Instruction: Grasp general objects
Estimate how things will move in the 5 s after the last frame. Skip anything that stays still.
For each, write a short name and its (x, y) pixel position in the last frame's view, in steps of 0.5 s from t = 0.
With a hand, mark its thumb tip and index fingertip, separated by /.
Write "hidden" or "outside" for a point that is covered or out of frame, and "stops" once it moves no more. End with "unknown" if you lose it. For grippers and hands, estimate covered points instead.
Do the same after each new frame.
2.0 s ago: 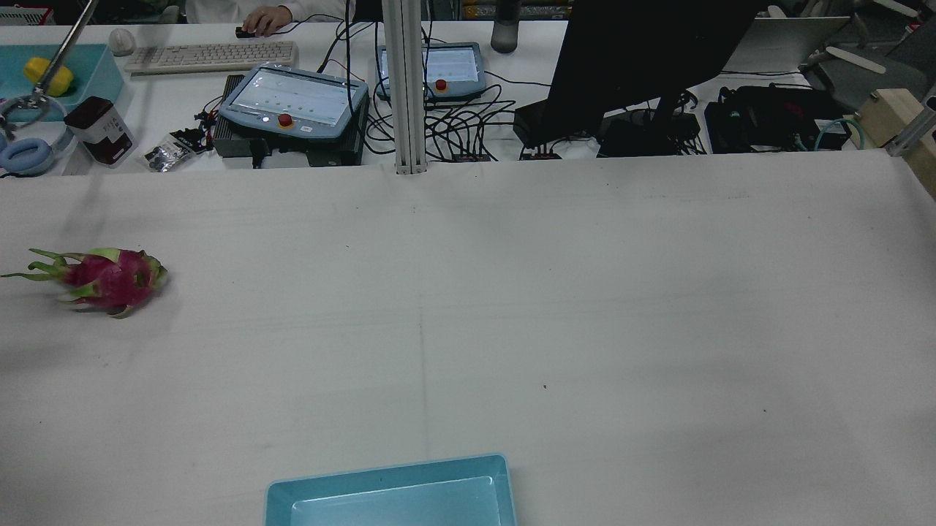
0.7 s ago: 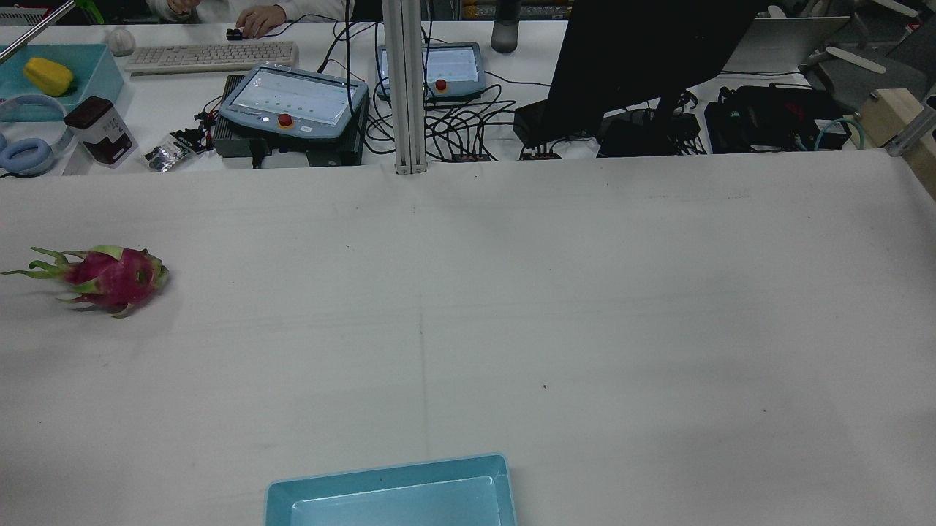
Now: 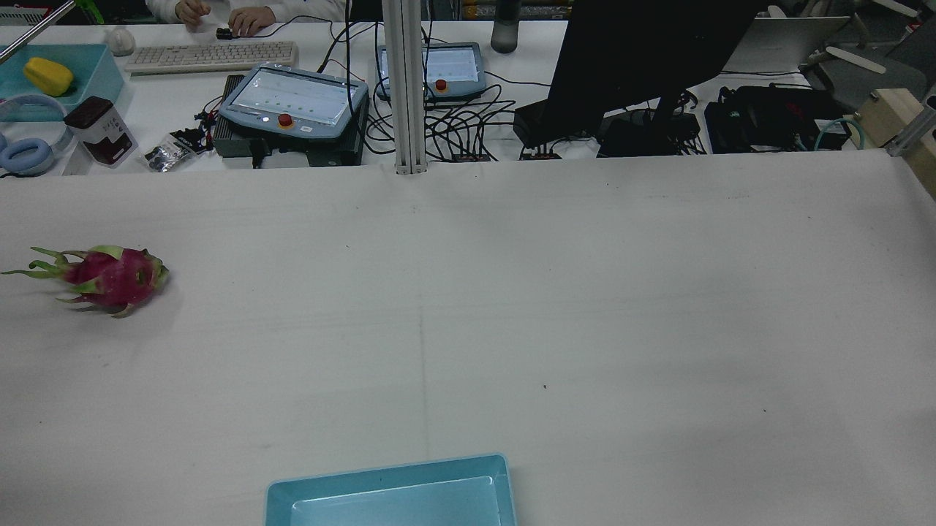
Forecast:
white five-fingered robot hand: outside outside (68, 299)/(148, 159) (76, 308)/(150, 172) (83, 319)/(153, 187) (85, 333)/(155, 207) (102, 339)/(153, 208) (99, 338)/(123, 243) (99, 338)/(116, 250) (102, 336)/(122, 248) (106, 334)/(145, 215)

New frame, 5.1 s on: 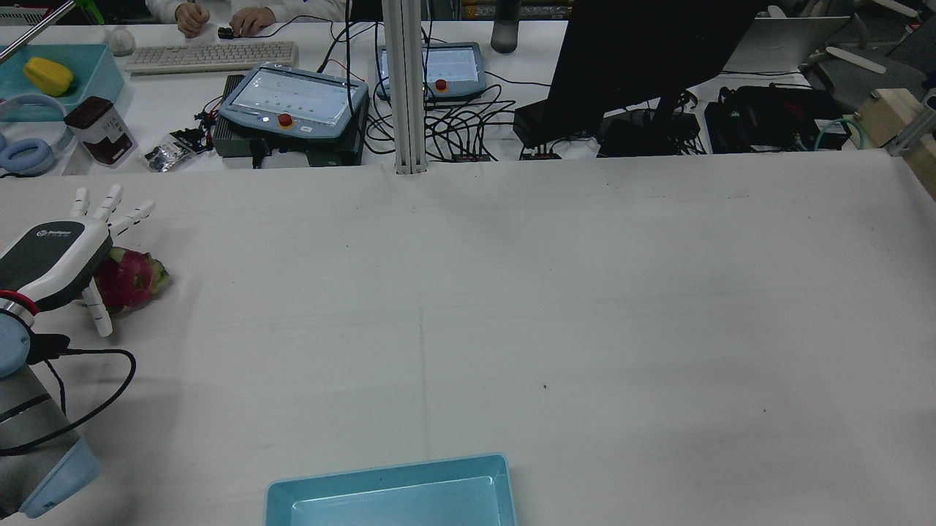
pink dragon fruit: (114, 279) (114, 279) (114, 279) (117, 276) (117, 276) (118, 277) (121, 269) (127, 252) (132, 236) (146, 221) (173, 205)
white five-fingered robot hand: (107, 333)/(152, 203) (106, 334)/(153, 205) (106, 336)/(152, 210) (115, 336)/(152, 218) (118, 335)/(144, 213) (115, 336)/(142, 238) (117, 329)/(143, 241) (124, 316)/(147, 223) (131, 303)/(152, 205) (148, 289)/(163, 191) (177, 273)/(189, 173)

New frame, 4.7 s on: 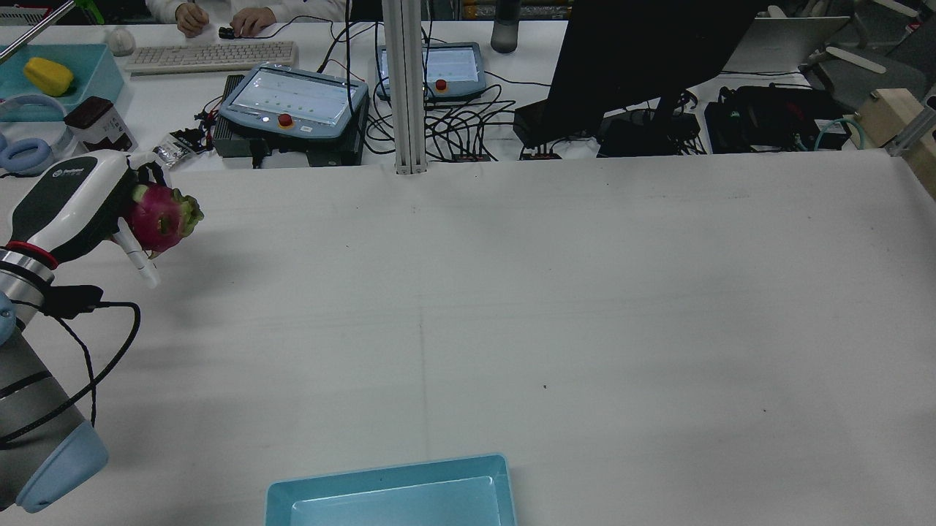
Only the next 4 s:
pink dragon fruit: (151, 216) (183, 200) (226, 212) (281, 276) (336, 346) (386, 441) (412, 497) hidden hidden
white five-fingered robot hand: (154, 285)/(167, 187) (187, 269)/(200, 168) (212, 285)/(253, 183) (245, 353)/(315, 249) (280, 427)/(376, 322) (324, 503)/(429, 422) (351, 525)/(457, 487) (358, 525)/(478, 490) (360, 525)/(507, 470)

